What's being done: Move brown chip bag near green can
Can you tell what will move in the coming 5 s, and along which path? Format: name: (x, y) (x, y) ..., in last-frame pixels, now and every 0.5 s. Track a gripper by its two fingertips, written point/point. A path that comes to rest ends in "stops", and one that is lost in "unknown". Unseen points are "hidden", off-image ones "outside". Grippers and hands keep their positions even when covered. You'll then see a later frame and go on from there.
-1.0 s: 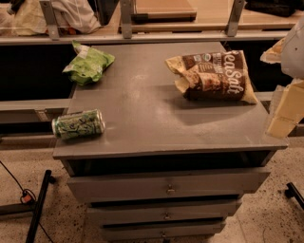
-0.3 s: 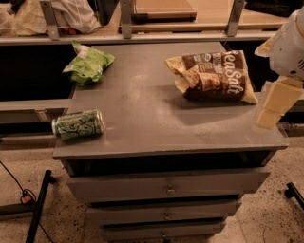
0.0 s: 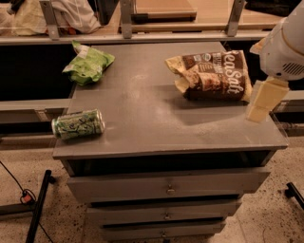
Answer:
brown chip bag: (214, 77) (214, 77) (214, 77) (214, 77) (213, 78) (213, 79) (215, 84) (216, 83) (215, 77) (206, 81) (196, 88)
robot gripper: (252, 120)/(250, 50) (237, 115)/(244, 49) (225, 111)/(237, 47) (219, 103)/(228, 44) (215, 99)/(222, 48) (213, 96)/(217, 57) (215, 98)/(217, 66) (217, 97)/(218, 67) (215, 91)/(217, 61) (207, 93)/(208, 62) (197, 100)/(199, 69)

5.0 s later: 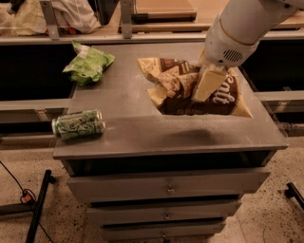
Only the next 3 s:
brown chip bag: (196, 88) (184, 97) (172, 104) (168, 106) (164, 108) (160, 111) (157, 113)
robot gripper: (197, 100)/(199, 69) (185, 110)/(187, 78) (175, 117)/(176, 85) (170, 119)/(172, 88) (167, 120)/(168, 90) (165, 121)/(166, 91) (162, 122)/(163, 92)

